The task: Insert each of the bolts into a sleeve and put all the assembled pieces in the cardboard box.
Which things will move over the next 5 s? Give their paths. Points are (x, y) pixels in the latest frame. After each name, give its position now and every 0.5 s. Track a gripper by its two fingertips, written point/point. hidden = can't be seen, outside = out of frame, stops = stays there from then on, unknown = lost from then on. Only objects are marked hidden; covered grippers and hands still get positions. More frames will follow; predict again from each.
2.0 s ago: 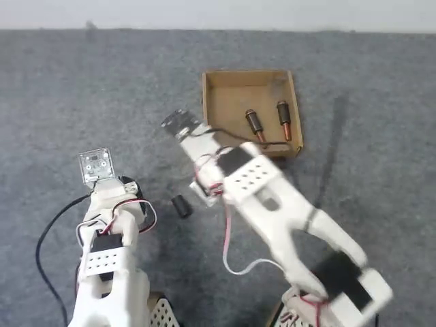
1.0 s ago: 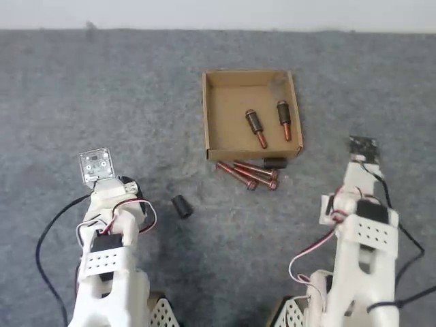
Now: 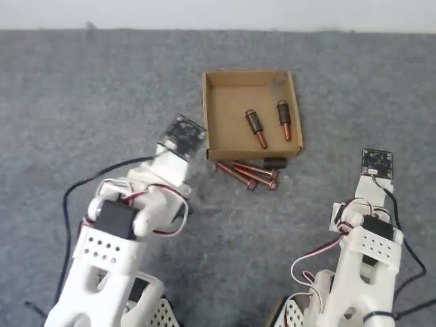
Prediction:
left gripper: (168, 191)/(175, 194) (208, 202)/(209, 212) (221, 192)/(222, 211) (233, 180)/(234, 197) (234, 170)/(236, 188) (233, 166)/(236, 184) (232, 165)/(235, 182) (231, 164)/(234, 181) (230, 163)/(233, 178) (229, 164)/(231, 175) (227, 166)/(229, 176)

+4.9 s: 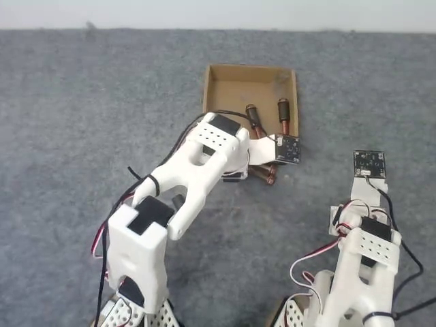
copper bolt: hidden hidden (229, 193) (234, 192) (236, 193) (236, 195) hidden (225, 196) (191, 192) (142, 200) (103, 209)
left gripper: (228, 166)/(230, 175) (223, 169)/(225, 178) (230, 178)/(232, 187) (239, 181)/(245, 189) (242, 182)/(248, 189) (241, 184)/(248, 191) (242, 177)/(249, 185) (233, 182)/(240, 189) (194, 183)/(202, 187) (141, 192)/(150, 193) (97, 202)/(107, 199)
right gripper: (341, 213)/(354, 215) (341, 213)/(354, 215) (341, 213)/(354, 215) (341, 213)/(354, 215) (341, 213)/(354, 215) (341, 213)/(354, 215) (340, 213)/(353, 215) (340, 213)/(353, 215) (339, 211)/(352, 213) (323, 186)/(336, 186) (301, 157)/(315, 154)

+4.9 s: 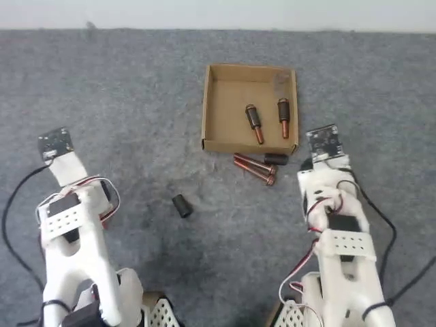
copper bolt: (103, 209) (103, 209) (103, 209) (103, 209) (103, 209) (104, 208) (104, 208) (105, 207) (106, 206) (107, 206) (124, 170)
black sleeve: hidden (287, 133) (280, 122) (273, 98) (271, 100) (275, 124) (279, 148) (257, 156) (229, 159) (202, 162) (201, 162)
left gripper: (97, 202)/(107, 199) (97, 202)/(107, 199) (97, 202)/(107, 199) (97, 202)/(107, 199) (98, 201)/(107, 199) (99, 201)/(108, 198) (99, 200)/(109, 198) (100, 199)/(110, 196) (101, 196)/(111, 194) (102, 194)/(112, 192) (116, 158)/(127, 156)
right gripper: (306, 163)/(320, 161) (280, 133)/(295, 129) (272, 121)/(288, 119) (265, 96)/(281, 95) (263, 99)/(279, 98) (266, 123)/(283, 122) (270, 148)/(286, 146) (248, 156)/(264, 152) (221, 160)/(236, 154) (193, 163)/(208, 156) (193, 164)/(208, 156)

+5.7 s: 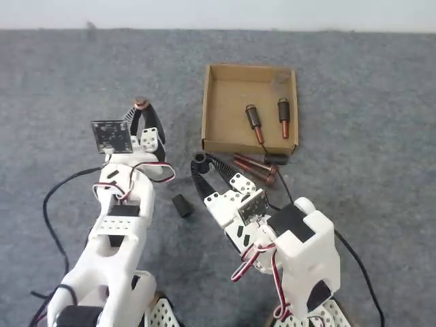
copper bolt: (147, 120) (158, 126) (168, 132) (175, 136) (177, 140) (179, 144) (184, 146) (188, 149) (191, 153) (194, 156) (197, 159)
black sleeve: (201, 163) (202, 164) (203, 165) (202, 166) (201, 167) (201, 168) (201, 172) (202, 176) stops
left gripper: (136, 108)/(148, 106) (145, 115)/(158, 114) (155, 123)/(168, 122) (161, 126)/(175, 126) (162, 131)/(176, 131) (164, 135)/(178, 136) (169, 136)/(183, 137) (174, 139)/(188, 140) (177, 143)/(191, 143) (180, 145)/(194, 146) (184, 148)/(198, 149)
right gripper: (193, 164)/(208, 157) (194, 165)/(208, 158) (195, 166)/(209, 159) (194, 167)/(209, 159) (193, 168)/(208, 161) (193, 169)/(208, 161) (193, 173)/(207, 165) (194, 177)/(208, 169) stops

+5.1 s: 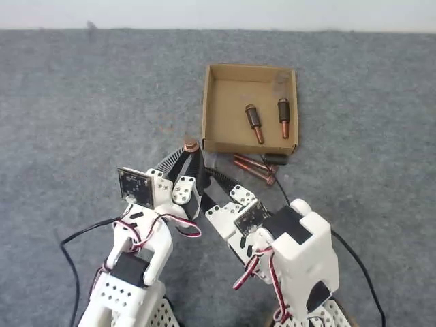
copper bolt: (198, 159) (198, 161) (200, 172) (200, 174) (201, 175) (203, 180) (204, 179) (206, 178) (210, 174) (224, 157) (239, 140)
black sleeve: (203, 178) (203, 178) (203, 178) (203, 178) (203, 178) (203, 178) (204, 178) (205, 177) (209, 173) (223, 155) (238, 138)
left gripper: (185, 149)/(198, 150) (185, 150)/(198, 151) (187, 163)/(200, 163) (187, 165)/(209, 166) (185, 164)/(210, 166) (184, 161)/(207, 163) (162, 165)/(179, 167) (141, 170)/(152, 170) (124, 174)/(130, 173) (125, 179)/(132, 178) (127, 183)/(133, 183)
right gripper: (195, 178)/(208, 170) (195, 178)/(208, 170) (195, 179)/(208, 171) (195, 178)/(209, 171) (195, 178)/(209, 171) (195, 178)/(210, 171) (196, 178)/(211, 170) (197, 178)/(212, 168) (200, 174)/(215, 164) (214, 156)/(230, 147) (228, 138)/(245, 131)

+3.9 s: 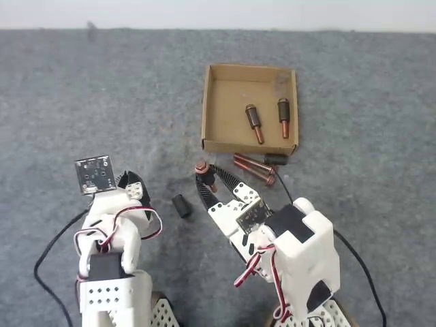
copper bolt: (207, 177) (222, 160) (236, 143) (248, 116) (251, 97) hidden hidden hidden hidden (263, 117) (263, 117)
black sleeve: (206, 176) (221, 159) (235, 141) (247, 114) (249, 94) hidden hidden hidden hidden (262, 111) (262, 111)
left gripper: (123, 173)/(129, 172) (125, 178)/(131, 177) (126, 182)/(133, 182) (127, 185)/(134, 185) (127, 185)/(134, 185) (127, 185)/(134, 185) (127, 185)/(134, 185) (127, 185)/(134, 185) (126, 185)/(133, 185) (121, 186)/(128, 185) (106, 190)/(113, 189)
right gripper: (198, 177)/(213, 167) (211, 159)/(227, 151) (225, 141)/(242, 134) (238, 112)/(254, 107) (241, 93)/(257, 88) (249, 104)/(264, 100) (254, 113)/(269, 108) (252, 114)/(270, 108) (246, 128)/(264, 120) (222, 190)/(237, 177) (176, 202)/(189, 187)

